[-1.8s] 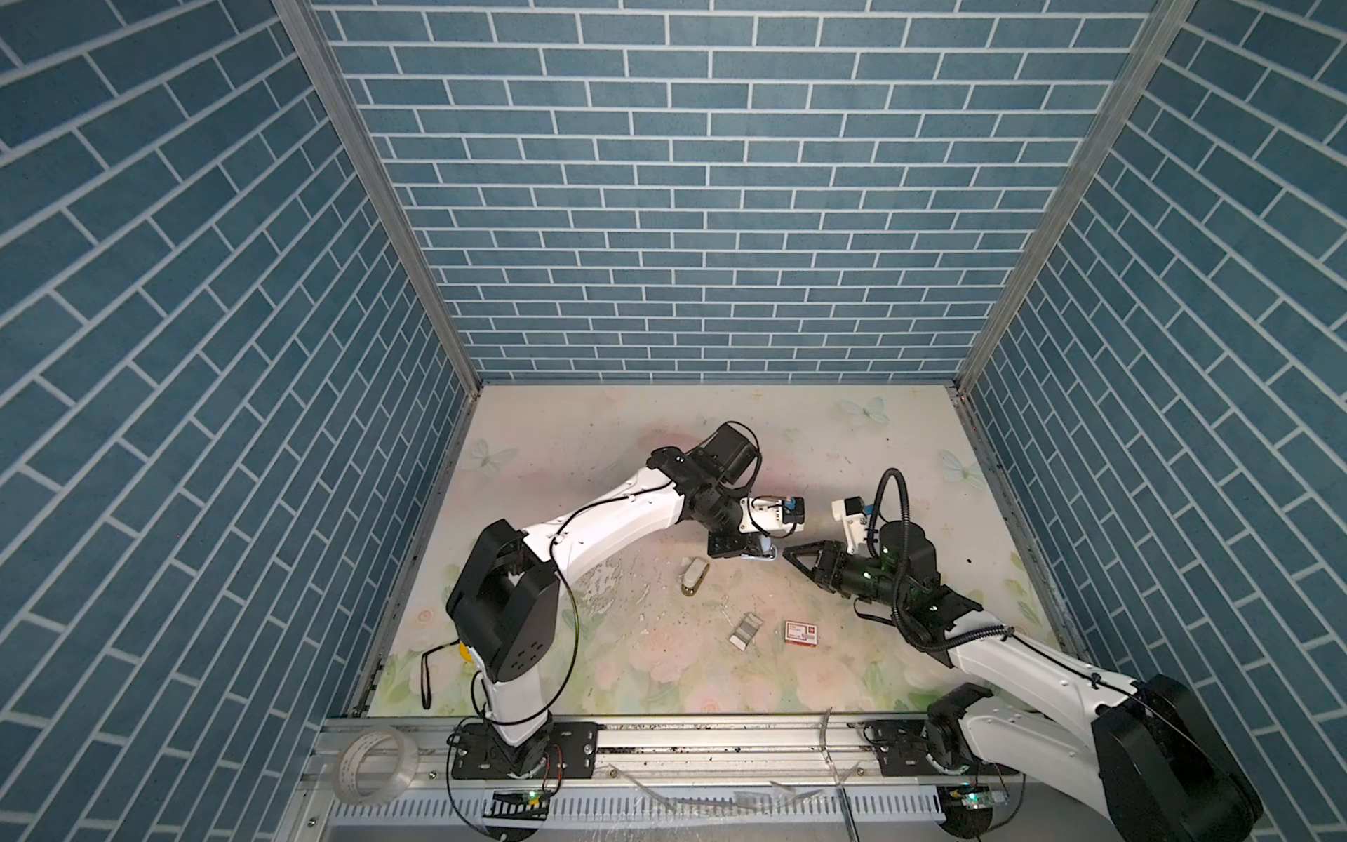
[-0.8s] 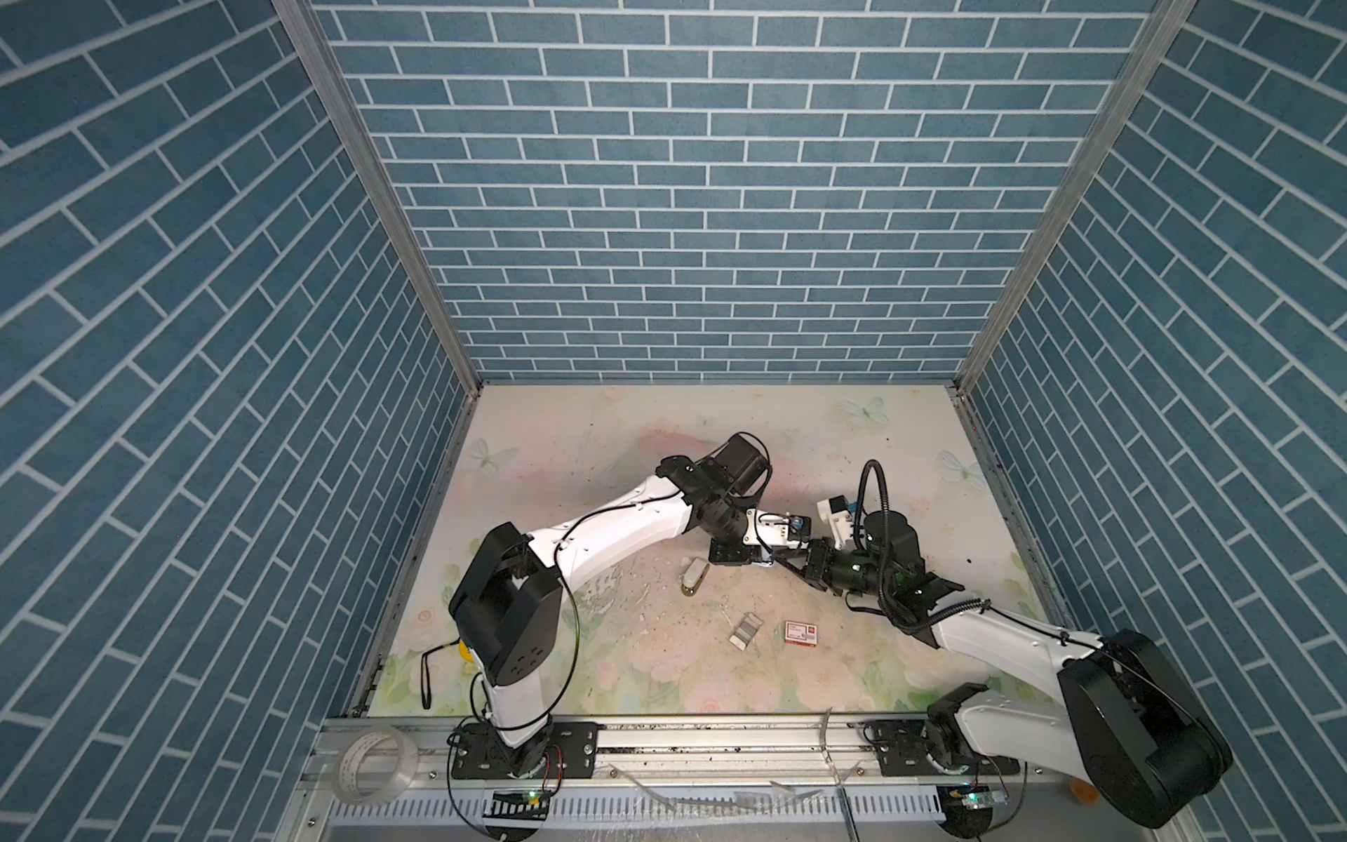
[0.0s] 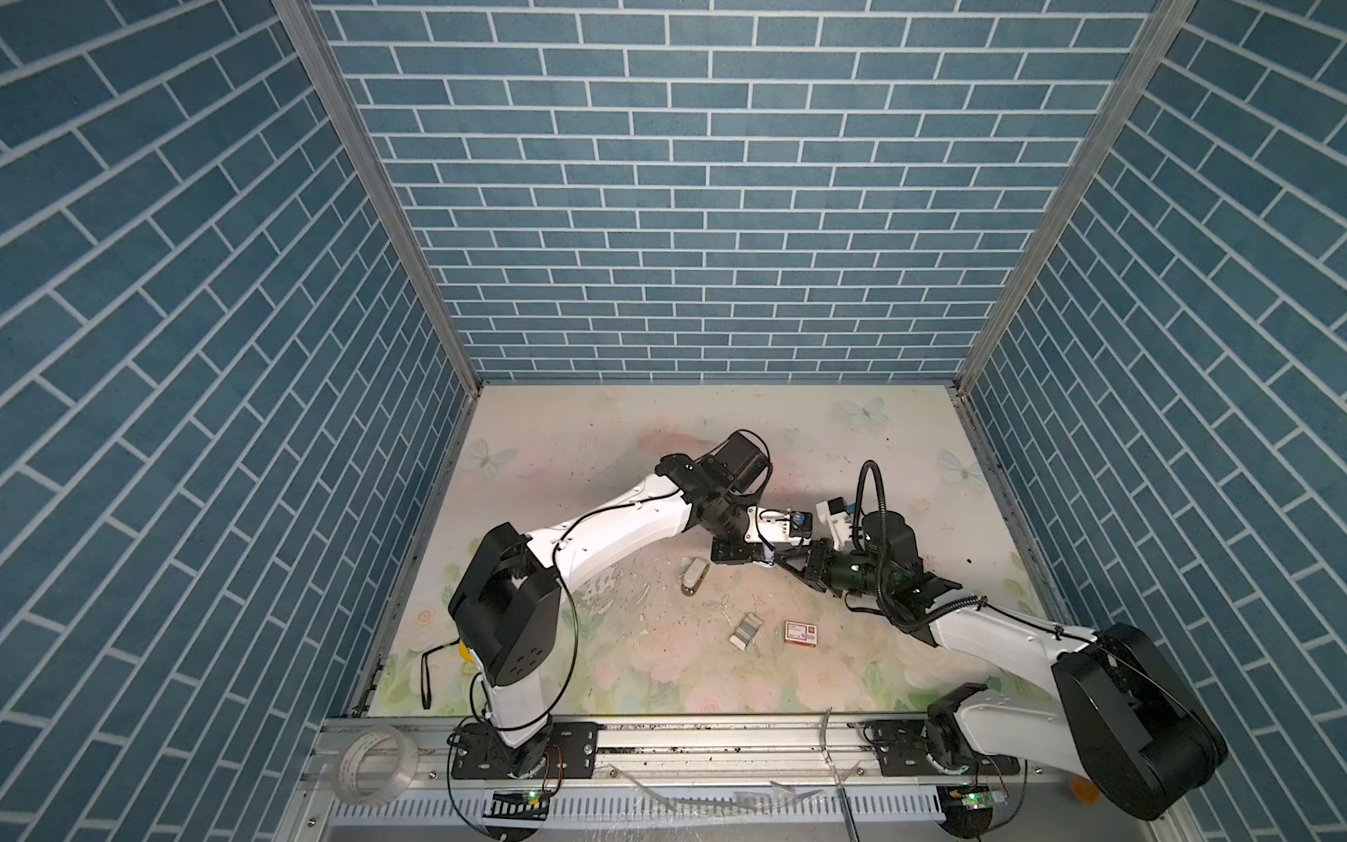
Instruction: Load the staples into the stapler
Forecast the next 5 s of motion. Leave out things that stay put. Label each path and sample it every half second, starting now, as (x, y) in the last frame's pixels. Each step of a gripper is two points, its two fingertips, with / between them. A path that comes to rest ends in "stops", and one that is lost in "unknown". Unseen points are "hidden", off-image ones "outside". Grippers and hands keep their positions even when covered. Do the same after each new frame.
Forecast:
blue stapler: (764, 552) (766, 547) (766, 545) (766, 544) (767, 542) (768, 539) (775, 543) (789, 556) stops
robot's left gripper: (762, 544)/(761, 559) (767, 539)/(767, 554) (769, 535)/(769, 550) (768, 534)/(769, 549) (780, 533)/(780, 548) (781, 530)/(782, 545) (786, 528)/(786, 542) (804, 537)/(804, 548) stops
robot's right gripper: (775, 557)/(777, 560) (772, 555)/(775, 557) (770, 551)/(773, 554) (768, 552)/(771, 555) (762, 560)/(764, 563) (771, 559)/(777, 564) (794, 574)/(803, 572) (794, 571)/(802, 566) (785, 562)/(790, 556) stops

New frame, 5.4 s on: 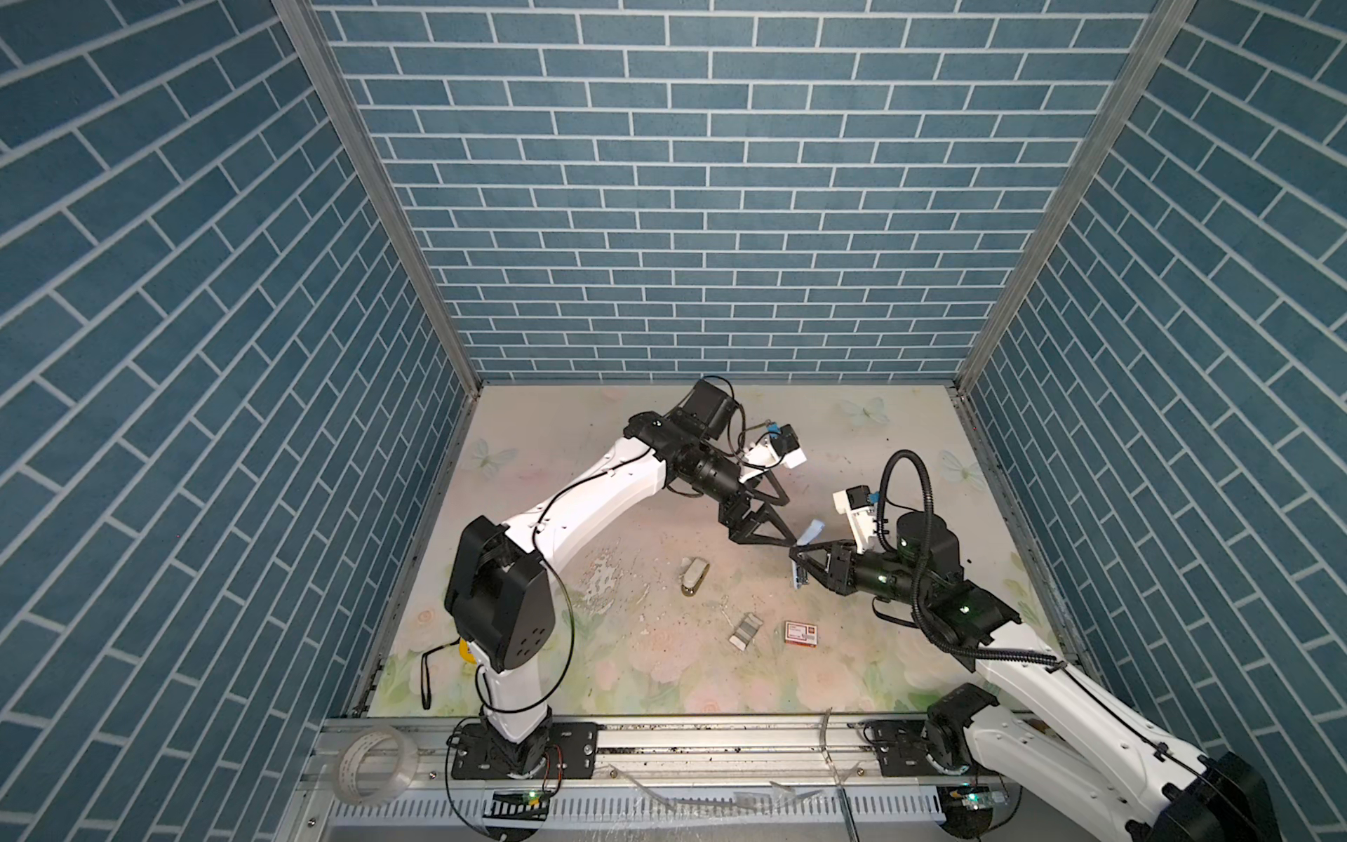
blue stapler: (804, 552) (826, 561) stops
robot's left gripper: (787, 502)/(793, 541) (699, 469)/(718, 517) (690, 489)/(706, 539) (692, 497)/(705, 547) (691, 491)/(701, 543) (668, 510)/(662, 562) (680, 533)/(673, 585) (692, 535)/(687, 588) (704, 542)/(699, 595) (693, 542)/(682, 596) (688, 526)/(680, 579)
robot's right gripper: (791, 551)/(797, 550) (817, 563)/(827, 563) (824, 552)/(835, 552) (822, 556)/(836, 555) (820, 552)/(842, 551) (845, 567)/(868, 569) (865, 586)/(888, 591) stops

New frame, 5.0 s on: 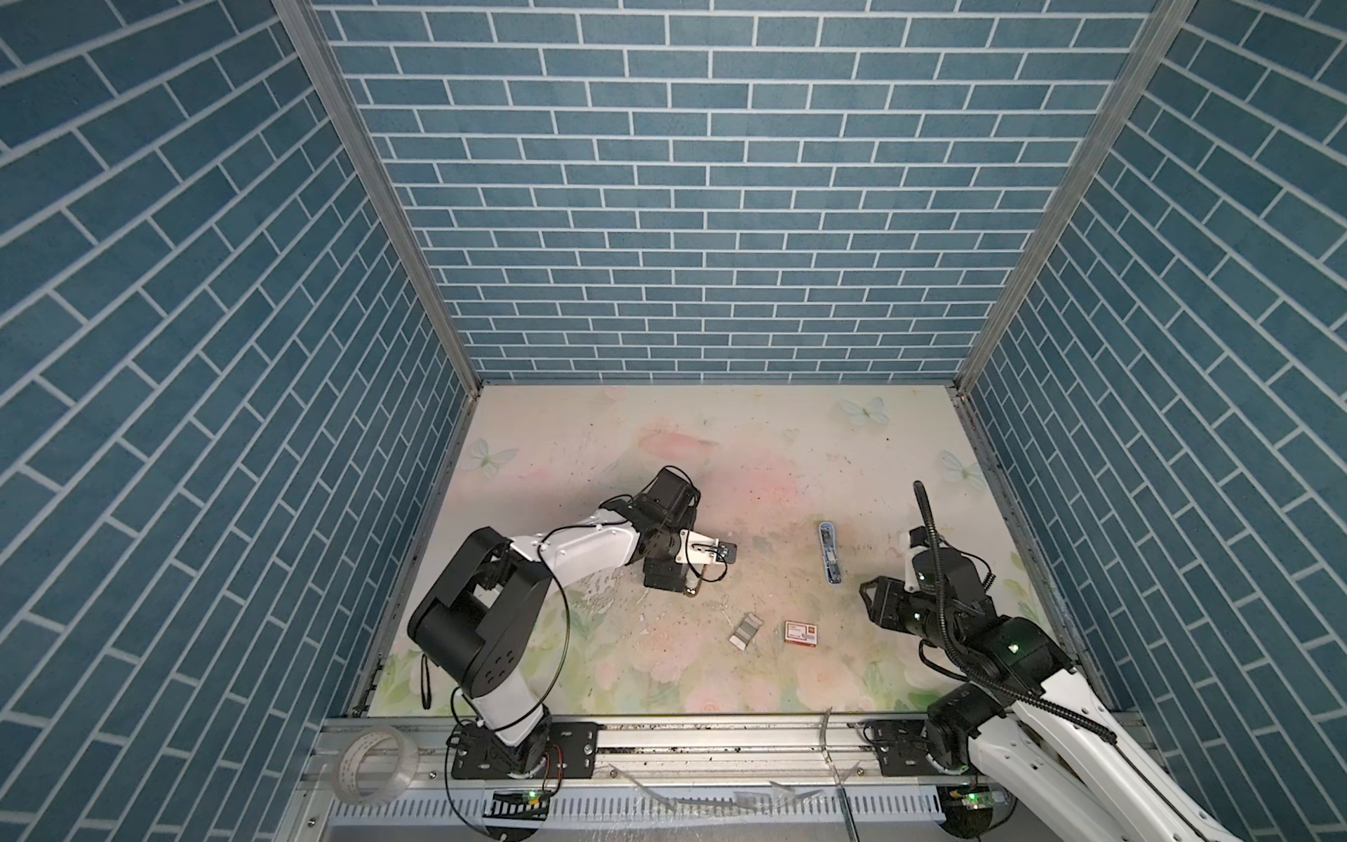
beige stapler: (695, 575) (695, 575) (695, 575) hidden hidden (699, 577) (703, 577) (706, 577) (707, 576) (716, 574) (730, 573)
robot's left gripper: (688, 526)/(680, 579) (693, 527)/(688, 579) (701, 545)/(696, 599) (709, 540)/(704, 594) (721, 537)/(716, 590) (720, 542)/(709, 586) (713, 562)/(705, 590) (714, 564)/(710, 582) (714, 567)/(711, 580) (721, 561)/(719, 574) (738, 562)/(738, 576)
robot's right gripper: (862, 589)/(885, 594) (861, 588)/(884, 593) (858, 585)/(881, 591) (858, 589)/(881, 594) (859, 589)/(881, 594) (858, 589)/(881, 594) (858, 589)/(881, 594) (858, 589)/(880, 594) (857, 589)/(879, 594) (817, 588)/(832, 591) (775, 571)/(783, 573)

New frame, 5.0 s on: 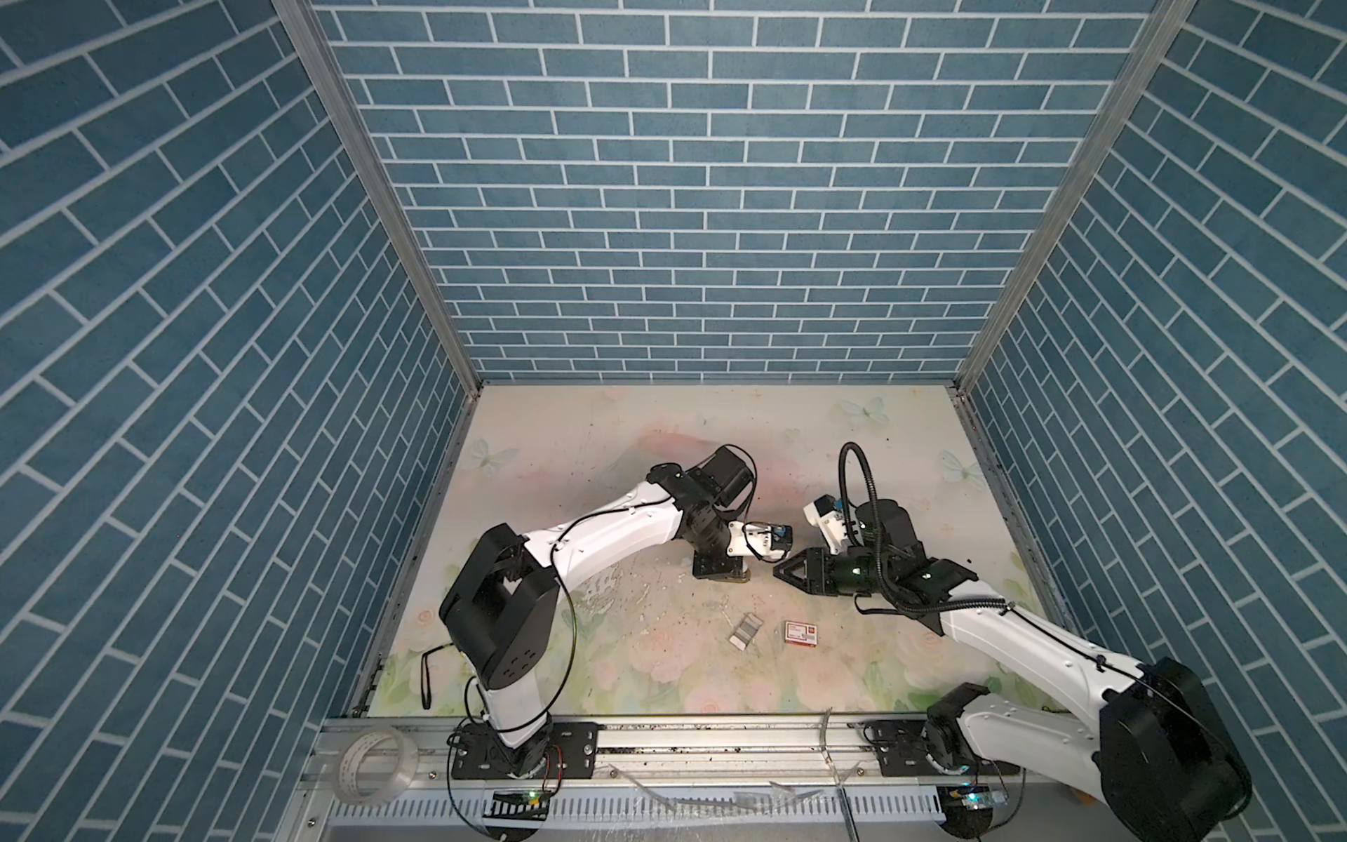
beige stapler: (730, 573) (738, 573) (740, 574) (743, 574) (746, 570) (750, 566) (751, 562) (749, 555) (752, 553) (760, 557) (765, 559)
robot's left gripper: (739, 562)/(738, 576) (748, 562)/(748, 576) (750, 563)/(749, 577) (751, 564)/(751, 578) (755, 559)/(755, 573) (767, 550)/(768, 565) (781, 541)/(783, 556) (779, 538)/(780, 552) (769, 545)/(769, 558) (780, 536)/(780, 545) (787, 536)/(786, 544)
robot's right gripper: (774, 571)/(783, 573) (757, 581)/(765, 582) (757, 574)/(765, 575) (756, 570)/(763, 570) (756, 571)/(762, 571) (755, 570)/(761, 571) (748, 566)/(755, 567) (759, 566)/(769, 568) (772, 571)/(785, 568) (778, 580)/(787, 569) (765, 572)/(774, 561)

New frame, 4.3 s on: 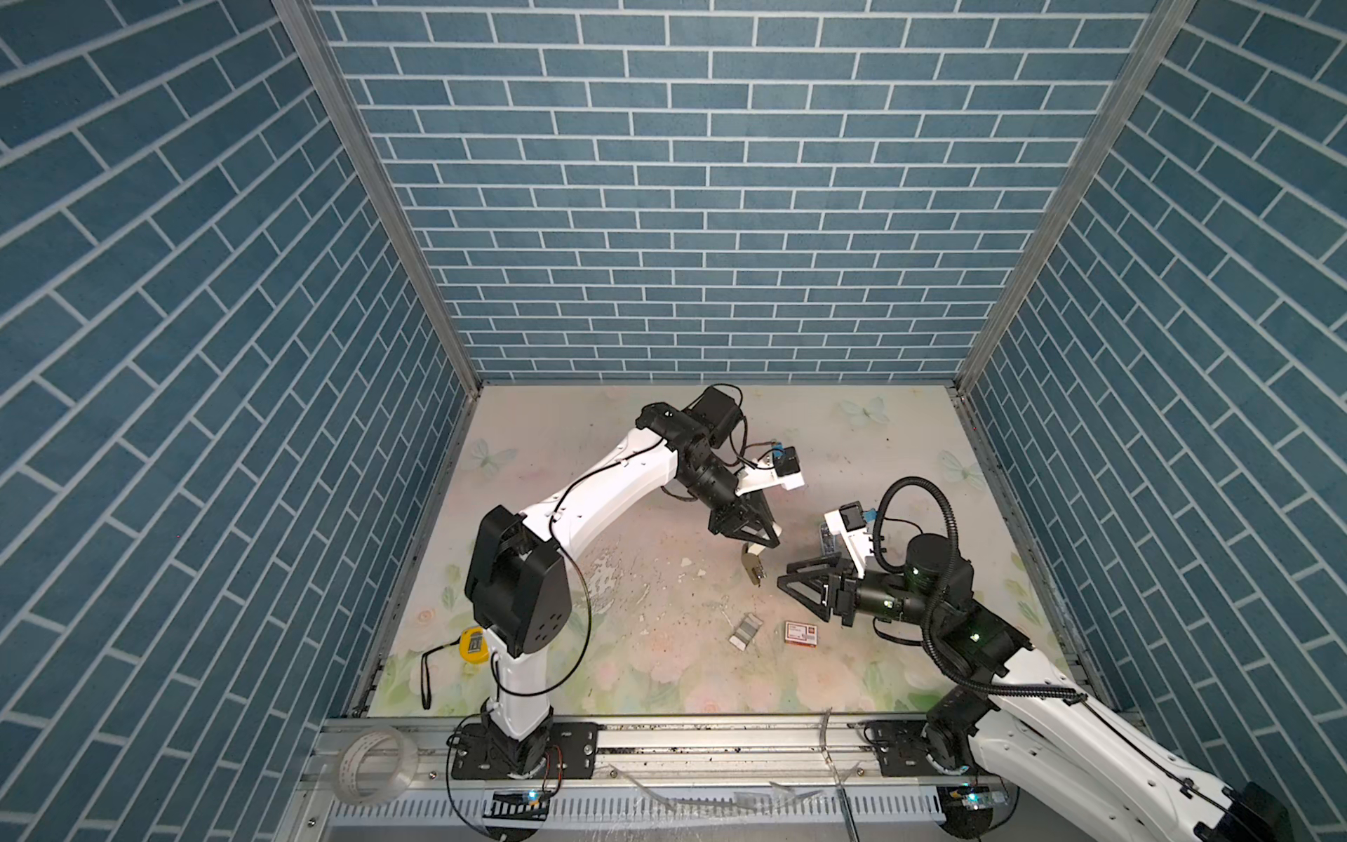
beige stapler: (758, 556) (763, 558) (769, 561) (771, 562) (776, 560) (797, 554) (794, 554) (786, 552) stops
robot's left gripper: (776, 533)/(776, 544) (786, 537)/(785, 544) (788, 538)/(787, 545) (788, 537)/(787, 545) (777, 529)/(779, 556) (678, 454)/(707, 486) (660, 444)/(694, 479) (664, 460)/(696, 497) (665, 460)/(696, 497) (663, 462)/(696, 501) (656, 474)/(686, 518)
robot's right gripper: (779, 580)/(787, 569) (771, 574)/(781, 564) (760, 566)/(767, 557) (756, 562)/(761, 555) (761, 561)/(767, 556) (786, 554)/(797, 552) (781, 554)/(794, 552) (779, 554)/(792, 551) (772, 559)/(785, 557) stops

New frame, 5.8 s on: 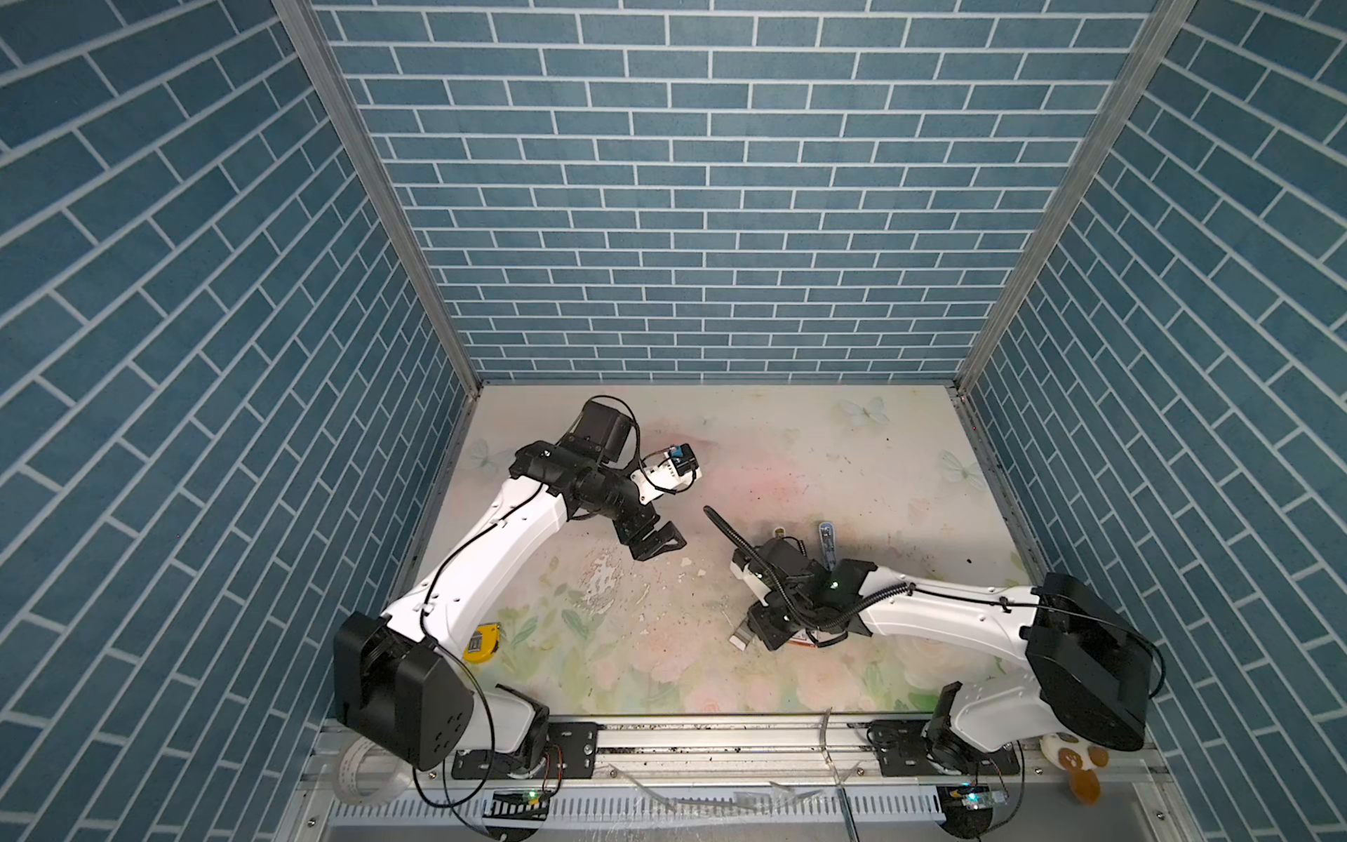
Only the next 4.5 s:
robot's left gripper: (660, 496)/(682, 544) (660, 497)/(682, 545) (660, 494)/(681, 544) (629, 486)/(654, 535) (610, 478)/(640, 522) stops

